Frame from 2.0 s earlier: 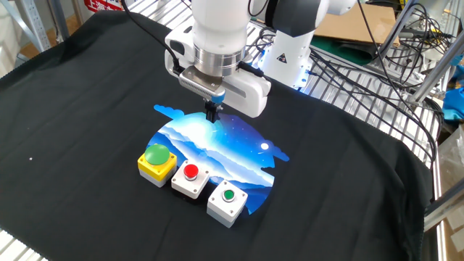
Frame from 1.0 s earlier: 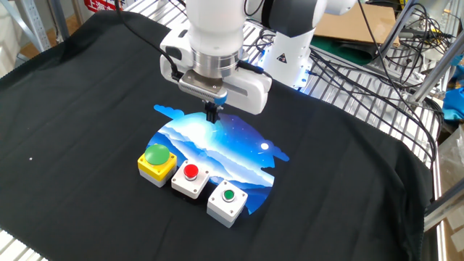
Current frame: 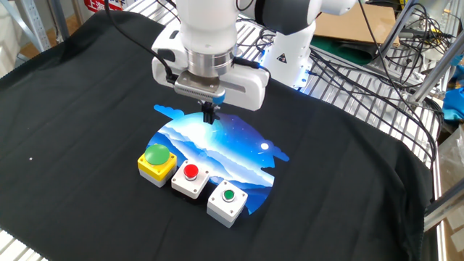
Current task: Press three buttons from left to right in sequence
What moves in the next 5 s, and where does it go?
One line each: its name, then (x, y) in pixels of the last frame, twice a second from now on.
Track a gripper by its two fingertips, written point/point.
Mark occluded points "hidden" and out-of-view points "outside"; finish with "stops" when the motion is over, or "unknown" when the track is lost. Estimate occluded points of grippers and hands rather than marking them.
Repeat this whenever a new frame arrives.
gripper: (210, 121)/(210, 121) (208, 121)/(208, 121) (203, 121)/(203, 121) (191, 120)/(191, 120) (180, 124)/(180, 124) (170, 126)/(170, 126) (164, 132)/(164, 132) (165, 137)/(165, 137) (162, 136)/(162, 136) (159, 133)/(159, 133) (157, 132)/(157, 132)

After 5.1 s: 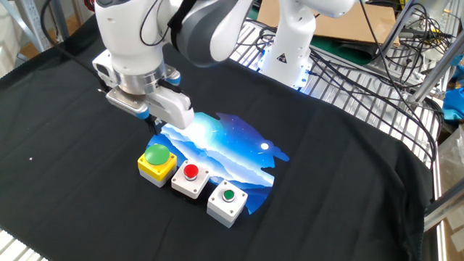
gripper: (157, 132)/(157, 132) (157, 132)/(157, 132) (157, 134)/(157, 134) (159, 135)/(159, 135) (159, 135)/(159, 135) (159, 136)/(159, 136) (157, 146)/(157, 146) (157, 153)/(157, 153) stops

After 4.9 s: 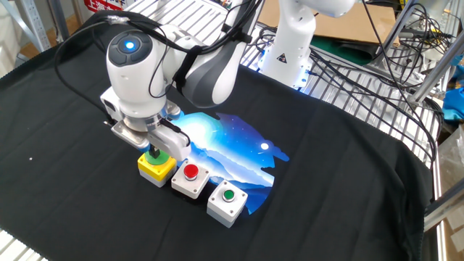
gripper: (156, 155)/(156, 155) (155, 154)/(155, 154) (155, 155)/(155, 155) (153, 159)/(153, 159) (154, 158)/(154, 158) (153, 148)/(153, 148) (154, 147)/(154, 147) (166, 152)/(166, 152) (180, 156)/(180, 156) (186, 159)/(186, 159) (187, 164)/(187, 164)

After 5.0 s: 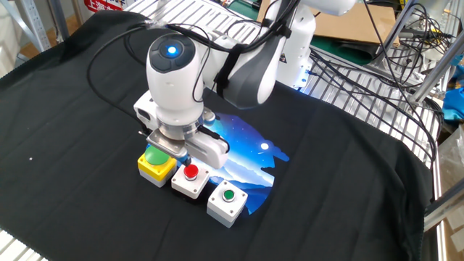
gripper: (187, 164)/(187, 164) (190, 166)/(190, 166) (190, 168)/(190, 168) (191, 169)/(191, 169) (191, 169)/(191, 169) (191, 169)/(191, 169) (191, 170)/(191, 170) (191, 171)/(191, 171) (190, 173)/(190, 173) (191, 170)/(191, 170) (193, 160)/(193, 160)

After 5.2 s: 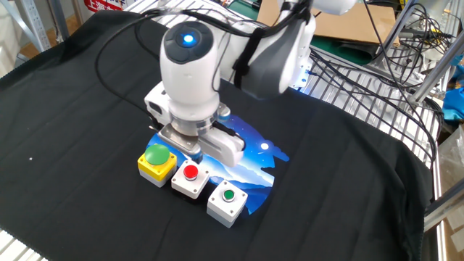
gripper: (196, 160)/(196, 160) (203, 163)/(203, 163) (207, 167)/(207, 167) (211, 170)/(211, 170) (230, 183)/(230, 183) (230, 183)/(230, 183) (230, 183)/(230, 183) (227, 180)/(238, 188) (230, 182)/(258, 204) (235, 185)/(263, 208) (231, 189)/(260, 211)

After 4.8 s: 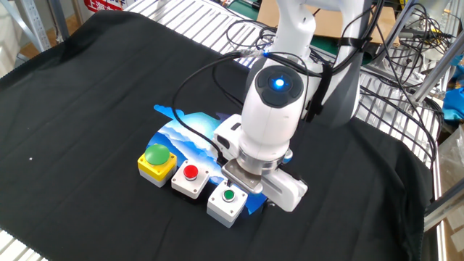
gripper: (233, 186)/(262, 209) (231, 190)/(260, 212) (233, 192)/(262, 215) (232, 195)/(261, 217) (231, 195)/(260, 217) stops

